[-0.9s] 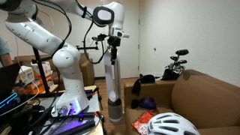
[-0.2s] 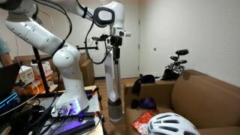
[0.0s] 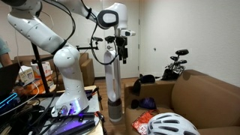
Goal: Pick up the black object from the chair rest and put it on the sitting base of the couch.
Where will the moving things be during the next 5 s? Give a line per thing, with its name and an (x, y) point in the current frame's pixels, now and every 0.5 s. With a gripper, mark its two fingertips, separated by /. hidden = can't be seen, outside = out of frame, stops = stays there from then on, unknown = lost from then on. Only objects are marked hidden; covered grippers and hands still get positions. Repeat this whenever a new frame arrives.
black fabric item: (143, 82) (143, 82) (143, 82) (143, 82) (143, 82) (143, 82) (143, 82) (143, 82) (143, 82) (143, 83) (146, 87)
gripper: (124, 64)/(121, 61) (138, 62)/(132, 59) (143, 62)/(136, 60) (145, 64)/(138, 62) (147, 71)/(141, 68) (147, 73)/(142, 70) (145, 77)/(141, 73) (145, 82)/(143, 78) (146, 84)/(144, 80) (146, 82)/(146, 81) (149, 83)/(149, 83)

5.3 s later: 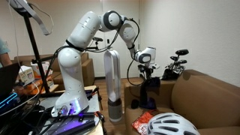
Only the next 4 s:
black fabric item: (148, 89) (143, 93) (142, 97) (142, 99) (141, 100) stops
gripper: (148, 84)/(148, 84) (144, 85)/(143, 84) (143, 91)/(142, 91) (142, 94)/(142, 93) (143, 95)/(141, 93) (147, 92)/(143, 87) (146, 84)/(141, 80) (142, 84)/(137, 79) (142, 87)/(135, 84)

